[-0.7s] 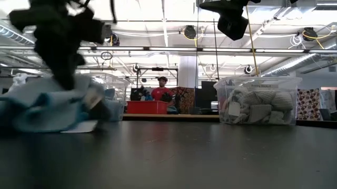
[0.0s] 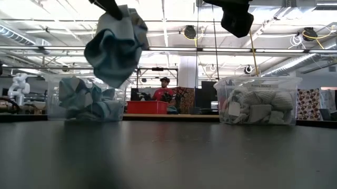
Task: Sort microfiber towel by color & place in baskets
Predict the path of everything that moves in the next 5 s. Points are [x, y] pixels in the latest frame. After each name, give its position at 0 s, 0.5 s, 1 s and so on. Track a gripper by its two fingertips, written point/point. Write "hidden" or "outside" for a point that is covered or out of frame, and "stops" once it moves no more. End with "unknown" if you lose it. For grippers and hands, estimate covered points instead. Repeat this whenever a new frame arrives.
blue microfiber towel: [116, 46] [108, 52] [97, 75] [92, 88] [88, 96] [87, 94] stops
robot's left gripper: [121, 20]/[122, 20] [116, 26]/[116, 26] [104, 55]/[104, 55] [89, 77]/[89, 78] [89, 95]/[90, 96] [93, 90]/[96, 90] [99, 70]/[104, 69] [104, 35]/[107, 31] [100, 6]/outside [99, 25]/[100, 17] [101, 50]/[103, 43]
robot's right gripper: outside/[203, 14] outside/[205, 12] outside/[206, 11] outside/[206, 12] outside/[206, 12] outside/[206, 13] outside/[203, 9] outside outside/[234, 6] [248, 12]/[246, 27] [251, 54]/[251, 68]

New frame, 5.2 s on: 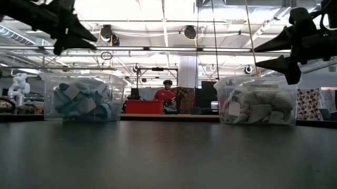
robot's left gripper: [96, 47]/[99, 40] [81, 63]/[83, 56] [82, 77]/[85, 71] stops
robot's right gripper: [254, 60]/[254, 73] [259, 65]/[261, 73] [259, 68]/[261, 75] stops

